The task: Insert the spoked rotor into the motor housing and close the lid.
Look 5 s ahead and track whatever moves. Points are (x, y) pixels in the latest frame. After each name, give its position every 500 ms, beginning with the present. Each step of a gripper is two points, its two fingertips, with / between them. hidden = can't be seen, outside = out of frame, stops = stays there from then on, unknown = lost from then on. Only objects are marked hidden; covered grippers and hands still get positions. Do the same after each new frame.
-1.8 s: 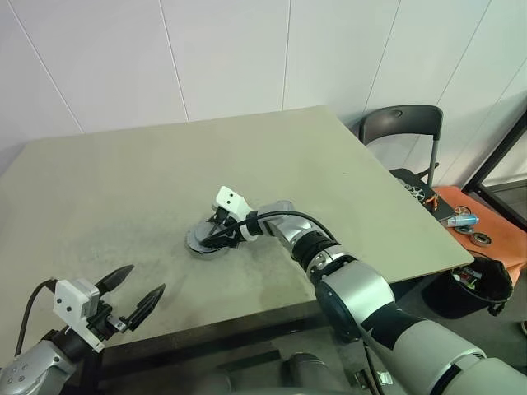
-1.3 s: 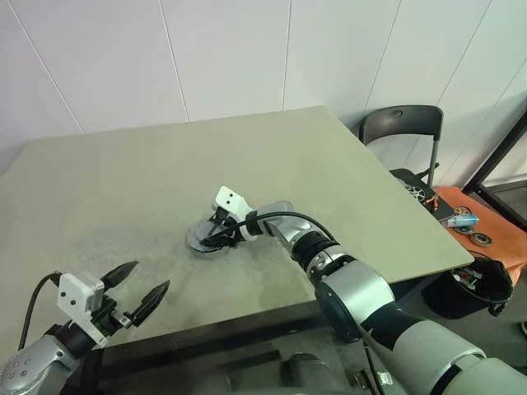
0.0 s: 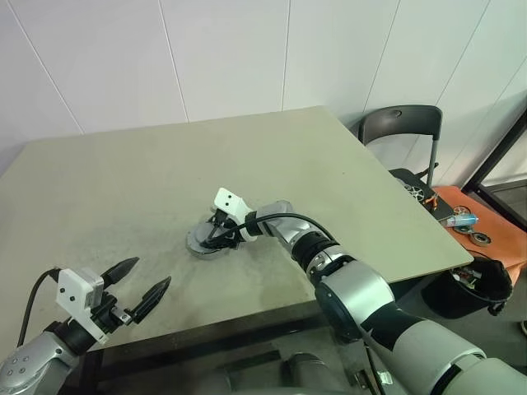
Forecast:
left gripper: (139, 258)/(171, 276) (139, 249)/(169, 265) (150, 234)/(170, 242) (182, 234)/(187, 238) (191, 234)/(194, 237) (195, 234)/(197, 237) (197, 234)/(200, 237) (198, 234)/(200, 237) (198, 235)/(200, 237) (194, 235)/(196, 238) (183, 239)/(184, 243)
right gripper: (204, 225)/(200, 244) (205, 225)/(201, 245) (205, 225)/(202, 245) (206, 225)/(202, 245) (210, 225)/(204, 246) (215, 224)/(206, 247) (222, 221)/(223, 239) (226, 221)/(245, 232) (220, 225)/(238, 242) (216, 225)/(231, 243) (215, 221)/(228, 236)

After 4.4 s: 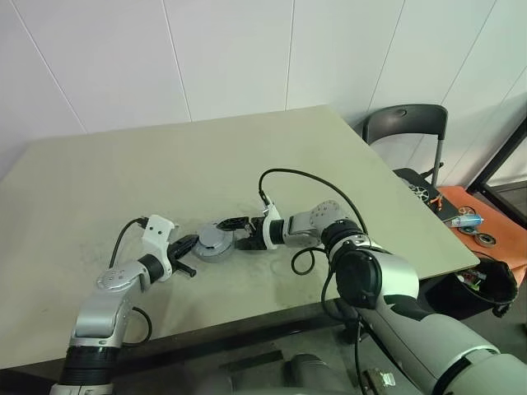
gray round lid: (213, 239) (209, 233) (205, 227) (203, 216) (193, 211) (184, 206) (178, 203) (177, 205) (175, 205) (159, 212) (105, 208)
gray round motor housing: (213, 245) (209, 239) (206, 233) (203, 222) (195, 217) (186, 211) (180, 209) (178, 210) (176, 210) (160, 216) (106, 212)
left gripper: (196, 235)/(198, 237) (185, 238)/(186, 242) (174, 242)/(174, 247) (167, 239)/(165, 248) (169, 225)/(170, 240) (171, 210)/(175, 232) (172, 202)/(177, 227) (172, 204)/(176, 228) (171, 204)/(174, 227) (154, 208)/(158, 230) (99, 202)/(106, 220)
right gripper: (216, 226)/(232, 244) (215, 222)/(228, 237) (215, 218)/(225, 230) (217, 210)/(222, 220) (208, 203)/(215, 214) (200, 197)/(207, 209) (195, 193)/(202, 206) (193, 195)/(201, 206) (193, 191)/(203, 206) (206, 186)/(215, 209) (228, 183)/(218, 212)

